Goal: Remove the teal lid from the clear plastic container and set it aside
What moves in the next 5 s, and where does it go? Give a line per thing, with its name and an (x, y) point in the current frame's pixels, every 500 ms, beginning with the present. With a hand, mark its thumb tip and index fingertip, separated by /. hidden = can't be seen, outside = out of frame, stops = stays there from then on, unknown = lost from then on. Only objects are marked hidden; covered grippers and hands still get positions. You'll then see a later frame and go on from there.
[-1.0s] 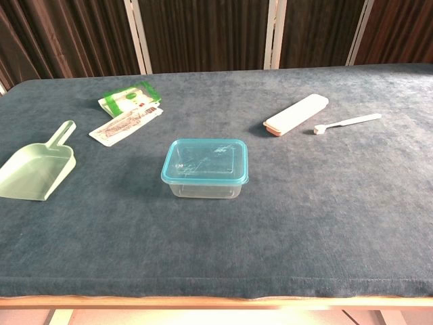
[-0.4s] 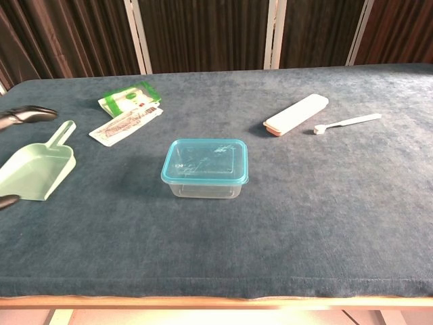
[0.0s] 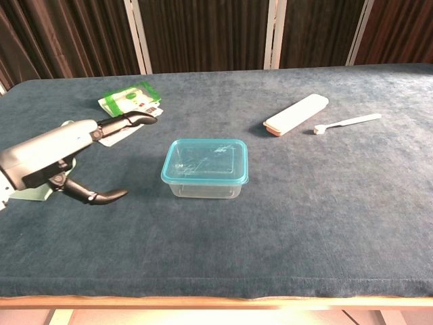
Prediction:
teal plastic lid: (206, 161) (206, 161) (206, 161) (206, 157) (207, 155) (208, 157) (221, 173) (224, 178) stops
clear plastic container: (206, 171) (206, 171) (206, 171) (206, 166) (207, 164) (208, 167) (220, 183) (224, 187) stops
left robot hand: (127, 192)/(156, 121) (174, 194)/(202, 131) (200, 187)/(223, 129) (197, 182)/(220, 129) (198, 181)/(219, 131) (200, 184)/(219, 132) (211, 202)/(232, 144) (214, 207)/(236, 147) stops
right robot hand: outside outside outside outside outside outside (382, 215)/(320, 133) (319, 221)/(286, 180) (277, 217)/(261, 192) (263, 217)/(252, 196) (259, 212)/(252, 193)

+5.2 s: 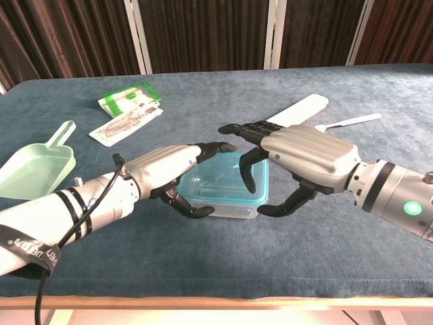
teal plastic lid: (223, 178) (222, 178) (223, 176) (222, 173) (222, 171) (223, 174) (227, 170) (235, 143) (252, 118) (299, 77) (318, 132)
clear plastic container: (223, 188) (222, 188) (223, 187) (222, 187) (223, 190) (225, 194) (229, 195) (234, 191) stops
left robot hand: (214, 209)/(235, 149) (212, 210)/(234, 150) (212, 212)/(234, 152) (210, 214)/(232, 153) (211, 217)/(234, 155) (212, 220)/(236, 156) (214, 221)/(239, 156) (209, 205)/(233, 138) (187, 186)/(210, 120) (143, 166)/(163, 101) (99, 170)/(116, 105)
right robot hand: (258, 210)/(252, 192) (255, 208)/(251, 189) (256, 200)/(253, 181) (253, 189)/(249, 170) (247, 172)/(246, 166) (246, 174)/(246, 168) (249, 164)/(250, 158) (252, 140)/(254, 134) (271, 111)/(273, 103) (315, 69)/(317, 59) (334, 131)/(321, 117)

